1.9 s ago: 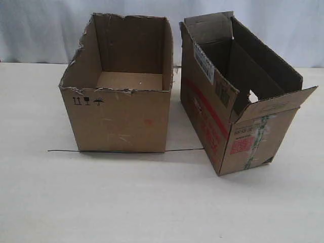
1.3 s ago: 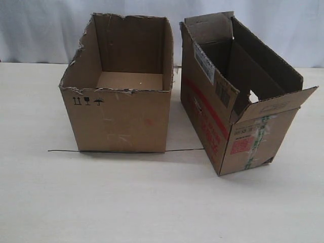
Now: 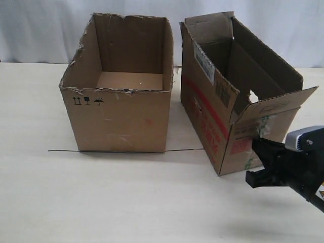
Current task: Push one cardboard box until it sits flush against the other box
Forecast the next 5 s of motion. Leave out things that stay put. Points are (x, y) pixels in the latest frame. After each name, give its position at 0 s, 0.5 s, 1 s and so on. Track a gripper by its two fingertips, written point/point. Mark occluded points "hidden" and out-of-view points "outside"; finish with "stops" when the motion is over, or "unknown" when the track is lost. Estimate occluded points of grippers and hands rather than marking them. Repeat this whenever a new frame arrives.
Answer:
narrow cardboard box with green tape: (239, 96) (236, 93) (233, 91) (229, 88) (229, 88) (229, 88) (229, 88) (215, 88) (209, 86) (205, 85) (204, 85)
robot's right gripper: (256, 144)/(258, 143) (240, 133)/(242, 132) (254, 133)/(256, 132) (304, 39)/(307, 39) outside (321, 99)/(322, 99) (277, 122)/(278, 123) (236, 111)/(237, 112) (234, 111)/(235, 112) (219, 100)/(220, 101) (219, 99)/(219, 100)

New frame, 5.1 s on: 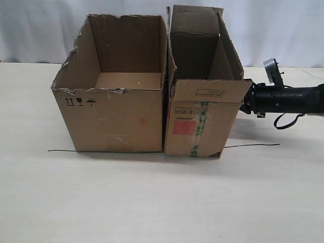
robot's right gripper: (219, 99)/(219, 100) (220, 95)/(220, 96) (263, 71)/(263, 72) (307, 65)/(309, 65) outside outside outside outside outside outside outside

